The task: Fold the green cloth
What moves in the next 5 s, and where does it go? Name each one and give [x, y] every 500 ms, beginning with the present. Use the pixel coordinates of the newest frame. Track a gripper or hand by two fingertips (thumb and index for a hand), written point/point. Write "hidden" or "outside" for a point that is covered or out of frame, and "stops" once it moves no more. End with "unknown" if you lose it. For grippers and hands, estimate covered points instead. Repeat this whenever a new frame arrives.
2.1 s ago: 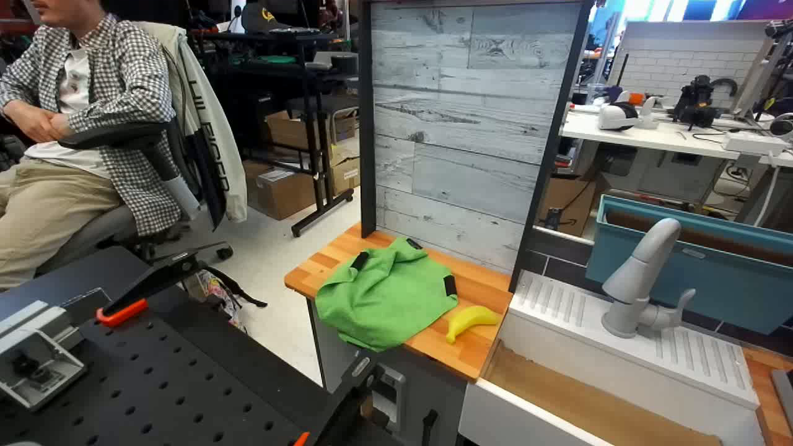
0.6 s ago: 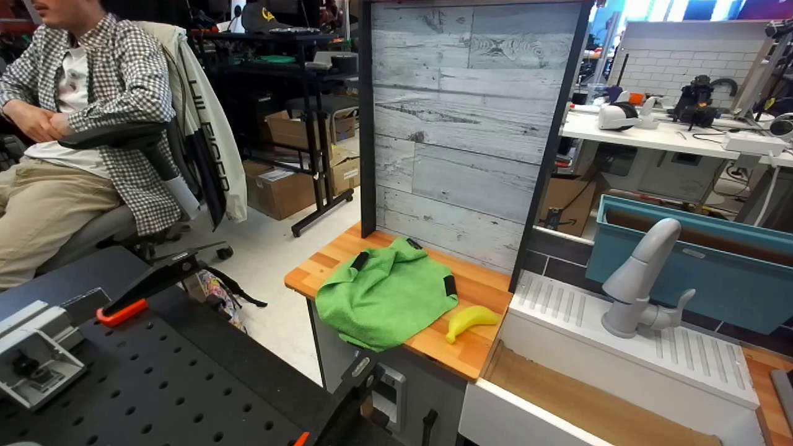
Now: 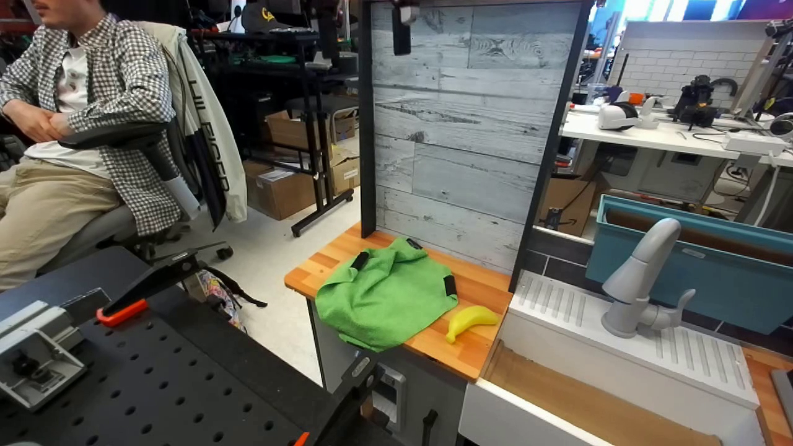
gripper: [405, 55]/[339, 60] [438, 122]/[379, 118] [450, 183]/[397, 173] [455, 226]/[406, 213] [471, 264]/[421, 248] [483, 280]/[434, 264] [483, 280]/[434, 264] [479, 273]/[432, 260] [471, 278]/[426, 271] [480, 284]/[434, 278] [478, 292]/[441, 290]

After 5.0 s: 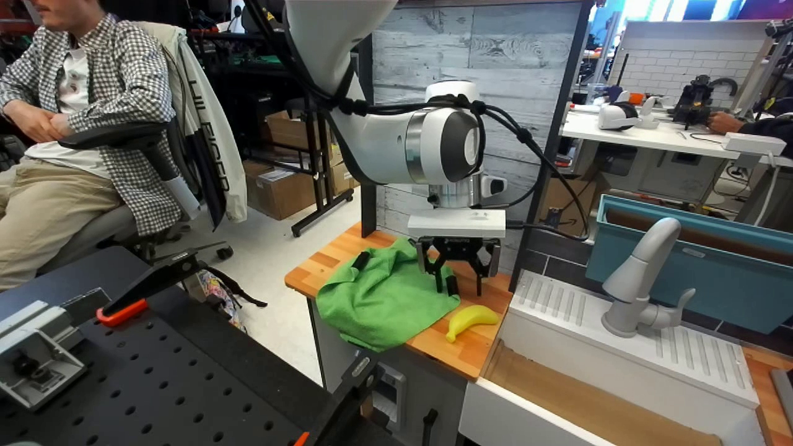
green cloth: [387, 296] [398, 304] [400, 305] [396, 304] [373, 301] [364, 300] [364, 296] [361, 295] [358, 292] stops
human hand on the left: [53, 116]/[59, 135] [53, 116]/[59, 135] [53, 116]/[59, 135] [53, 116]/[59, 135] [53, 116]/[59, 135] [53, 116]/[59, 135] [53, 116]/[59, 135] [56, 119]/[69, 137] [46, 136]/[59, 154] [48, 164]/[57, 180] [140, 155]/[140, 168]
human hand on the right: [45, 114]/[37, 125] [45, 114]/[37, 125] [45, 114]/[37, 125] [45, 114]/[37, 125] [45, 114]/[37, 125] [45, 114]/[37, 125] [45, 114]/[37, 125] [43, 114]/[35, 125] [118, 113]/[117, 121] [202, 119]/[208, 125] [253, 114]/[259, 123]
gripper: [478, 292]/[441, 290] [469, 295]/[458, 295] [468, 295]/[464, 295] [457, 292]/[454, 292] [413, 272]/[409, 272] [406, 267]/[402, 267] [413, 253]/[409, 253] [403, 244]/[399, 244] [377, 244]/[373, 244] [366, 244]/[363, 244] [366, 254]/[362, 254]

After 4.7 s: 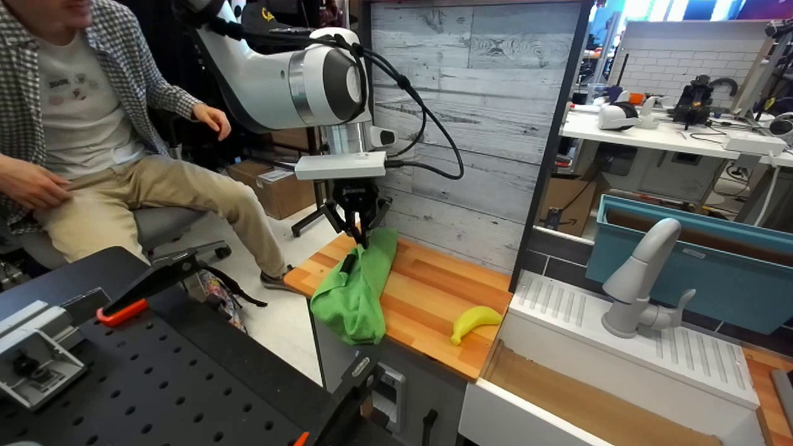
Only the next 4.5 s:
human hand on the left: [69, 183]/[71, 197] [176, 141]/[174, 153] [282, 98]/[278, 109] outside outside outside outside outside outside outside
human hand on the right: [216, 129]/[222, 139] [272, 106]/[278, 115] [328, 83]/[333, 91] [476, 115]/[483, 127] outside outside outside outside outside outside
gripper: [366, 246]/[362, 246] [368, 257]/[364, 258] [374, 264]/[364, 265] [387, 264]/[354, 266] [396, 266]/[355, 268] [399, 269]/[358, 269] [398, 269]/[357, 267] [400, 255]/[358, 252] [402, 245]/[358, 241] [401, 246]/[358, 242]

